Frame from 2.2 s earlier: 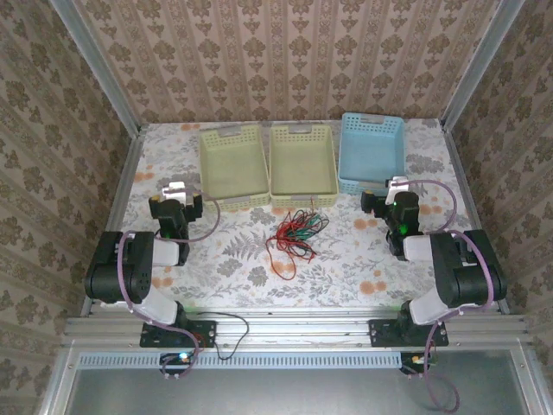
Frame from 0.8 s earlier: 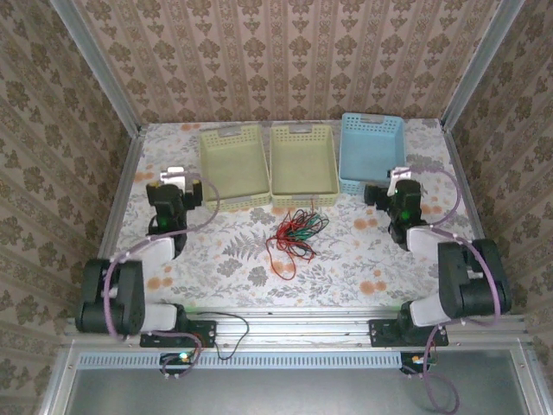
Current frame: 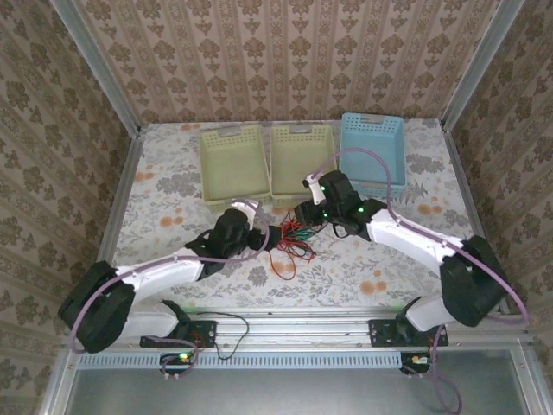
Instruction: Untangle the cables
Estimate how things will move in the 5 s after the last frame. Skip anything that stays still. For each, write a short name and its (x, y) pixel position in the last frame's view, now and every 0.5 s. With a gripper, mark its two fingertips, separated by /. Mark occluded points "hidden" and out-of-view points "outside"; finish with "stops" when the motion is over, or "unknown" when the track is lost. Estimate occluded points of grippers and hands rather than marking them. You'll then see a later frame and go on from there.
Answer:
black cable: (303, 233) (303, 233) (307, 226) (319, 213) (336, 196) (368, 150) (394, 139) (410, 141) (376, 153) (329, 168) (300, 179)
black cable: (305, 233) (305, 233) (306, 230) (306, 229) (307, 230) (301, 229) (298, 231) (297, 232) (295, 236) (293, 240) (292, 242)
green cable: (307, 228) (307, 228) (307, 223) (307, 220) (308, 219) (297, 221) (289, 222) (287, 223) (286, 226) (284, 229) (283, 231)
green cable: (303, 230) (303, 230) (303, 226) (303, 223) (303, 222) (294, 223) (287, 225) (285, 225) (284, 228) (283, 231) (282, 233)
red cable: (289, 241) (289, 241) (289, 235) (289, 233) (288, 233) (287, 233) (283, 233) (282, 233) (279, 238) (277, 244) (275, 247)
robot's left gripper: (250, 220)/(277, 227) (267, 222)/(290, 229) (274, 221)/(290, 224) (272, 220)/(288, 222) (269, 220)/(287, 223) (265, 222)/(283, 225) (267, 223)/(272, 224) (257, 226)/(273, 225) (263, 226)/(263, 226) (266, 230)/(266, 230) (265, 234)/(265, 234)
robot's right gripper: (298, 211)/(310, 205) (297, 214)/(297, 213) (310, 190)/(311, 190) (350, 150)/(351, 150) (412, 103)/(413, 103) (457, 56)/(458, 56) (523, 51)/(524, 51) outside (413, 57)/(414, 57) (331, 129)/(332, 129) (291, 107)/(292, 107)

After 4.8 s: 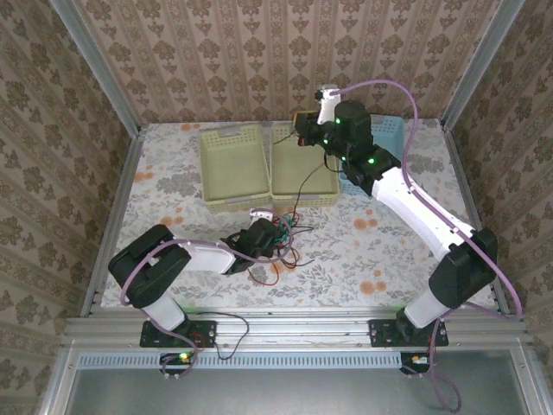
black cable: (301, 177) (299, 181) (298, 184) (298, 186) (297, 187) (297, 189) (297, 190) (318, 174) (320, 167) (311, 165) (302, 164)
green cable: (283, 231) (283, 231) (283, 231) (283, 232) (281, 237) (280, 242) (282, 238) (287, 241) (290, 243) (292, 245) (293, 247)
green cable: (282, 233) (282, 233) (282, 233) (281, 234) (280, 240) (279, 244) (280, 241) (285, 244) (287, 246) stops
robot's right gripper: (297, 115)/(298, 115) (303, 123)/(304, 123) (303, 164)/(320, 167) (304, 191)/(316, 193) (296, 202)/(301, 204) (296, 202)/(297, 202) (303, 195)/(303, 195) (343, 149)/(344, 149) (361, 122)/(362, 122) (329, 102)/(329, 102) (286, 155)/(286, 155)

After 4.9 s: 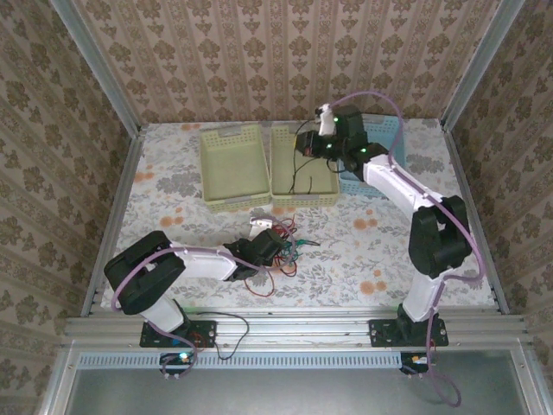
black cable: (293, 251) (293, 251) (293, 251) (293, 251) (293, 251) (293, 251) (293, 252) (295, 254) (313, 238) (343, 209) (332, 214)
green cable: (293, 247) (293, 247) (293, 247) (292, 250) (291, 251) (291, 252) (291, 254) (293, 256) (308, 240) (343, 210) (332, 217)
green cable: (289, 249) (289, 249) (289, 249) (288, 251) (288, 253) (288, 253) (288, 254) (289, 256) (305, 241) (342, 210) (331, 216)
robot's left gripper: (259, 242)/(261, 243) (259, 242)/(261, 243) (259, 242)/(261, 243) (260, 242)/(261, 243) (256, 242)/(258, 243) (257, 242)/(258, 243) (257, 243)/(258, 243) (257, 243)/(258, 243) (257, 242)/(259, 242) (258, 241)/(259, 241) (266, 233)/(280, 239)
robot's right gripper: (294, 142)/(295, 142) (293, 165)/(293, 165) (296, 172)/(297, 172) (288, 181)/(301, 183) (306, 176)/(322, 176) (307, 235)/(323, 232) (310, 255)/(324, 251) (324, 254)/(324, 253) (353, 212)/(354, 211) (379, 193)/(380, 194) (343, 223)/(344, 223)

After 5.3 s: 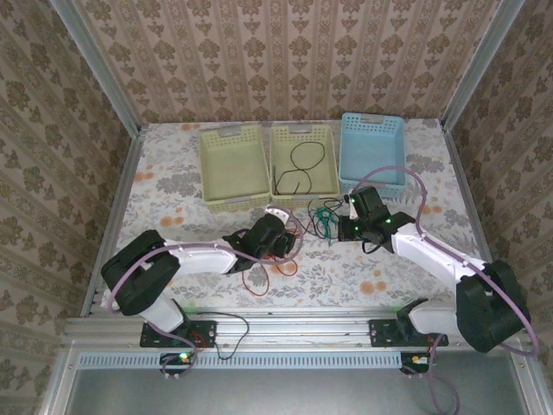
black cable: (326, 218) (326, 218) (328, 219) (330, 220) (333, 220) (335, 219) (341, 221) (340, 222) (340, 222) (341, 223) (346, 225)
green cable: (326, 220) (326, 221) (326, 223) (328, 224) (330, 225) (333, 226) (337, 227) (338, 228) (338, 231) (329, 227) (319, 222)
green cable: (324, 219) (324, 220) (325, 221) (326, 222) (329, 223) (331, 224) (336, 225) (336, 227) (334, 229) (320, 226) (288, 223)
robot's left gripper: (276, 229)/(291, 235) (284, 228)/(298, 235) (307, 205)/(324, 214) (309, 213)/(322, 221) (320, 218)/(323, 220) (306, 222)/(306, 222) (290, 223)/(297, 226) (332, 208)/(344, 214) (331, 222)/(334, 224) (323, 222)/(323, 222) (285, 215)/(285, 215)
robot's right gripper: (341, 228)/(342, 228) (337, 233)/(345, 233) (344, 227)/(346, 227) (345, 229)/(347, 229) (345, 227)/(346, 227) (358, 219)/(359, 219) (369, 221)/(370, 222) (360, 230)/(362, 230) (360, 230)/(362, 230) (365, 227)/(366, 227) (384, 235)/(385, 236)

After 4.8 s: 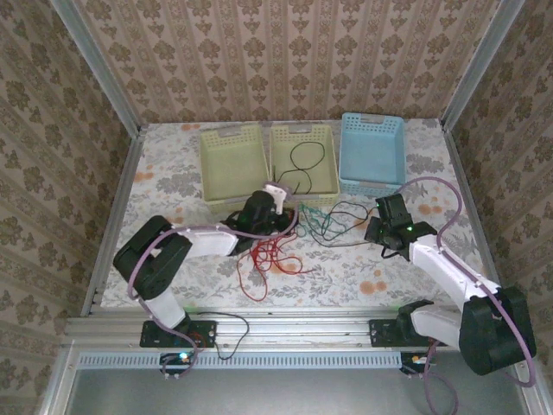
black cable: (342, 225) (352, 226) (344, 226) (344, 214) (339, 168) (324, 142) (315, 168) (315, 174) (316, 180) stops
green cable: (316, 222) (322, 221) (328, 222) (330, 222) (330, 221) (327, 222) (324, 223) (324, 223) (324, 223) (328, 220) (338, 214)
green cable: (302, 220) (268, 227) stops
robot's left gripper: (299, 214)/(299, 214) (266, 220)/(266, 220) (270, 226)/(284, 231) (295, 203)/(311, 210) (267, 212)/(285, 214) (250, 224)/(269, 223) (249, 224)/(268, 223) (250, 224)/(269, 222) (251, 224)/(270, 223) (251, 223)/(271, 222) (255, 223)/(275, 223)
robot's right gripper: (377, 231)/(378, 231) (392, 237)/(393, 237) (375, 219)/(376, 219) (349, 205)/(350, 204) (374, 132)/(375, 132) (348, 28)/(349, 28) (305, 113)/(307, 113) (303, 155)/(313, 155) (329, 189)/(345, 190) (341, 212)/(353, 215) (351, 203)/(352, 203)

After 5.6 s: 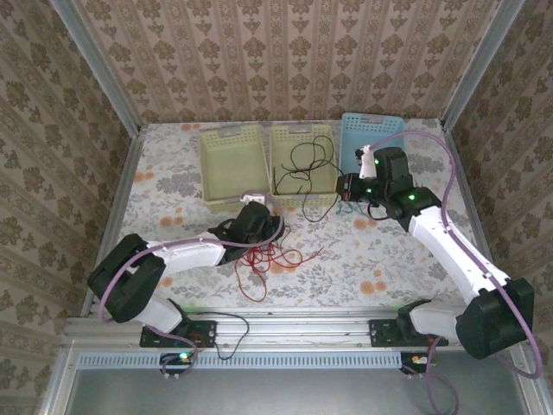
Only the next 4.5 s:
black cable: (315, 178) (307, 166) stops
robot's left gripper: (259, 220)/(279, 221) (250, 219)/(270, 219) (235, 222)/(256, 221) (235, 226)/(255, 225) (226, 223)/(247, 220) (194, 224)/(215, 216) (198, 230)/(219, 222) (213, 235)/(234, 229) (220, 230)/(241, 225) (201, 235)/(224, 226)
robot's right gripper: (336, 184)/(337, 184) (323, 152)/(323, 152) (318, 169)/(331, 172) (337, 194)/(351, 196) (352, 199)/(366, 203) (373, 204)/(385, 212) (371, 210)/(384, 218) (352, 216)/(364, 222) (353, 215)/(367, 220) (350, 210)/(363, 213)

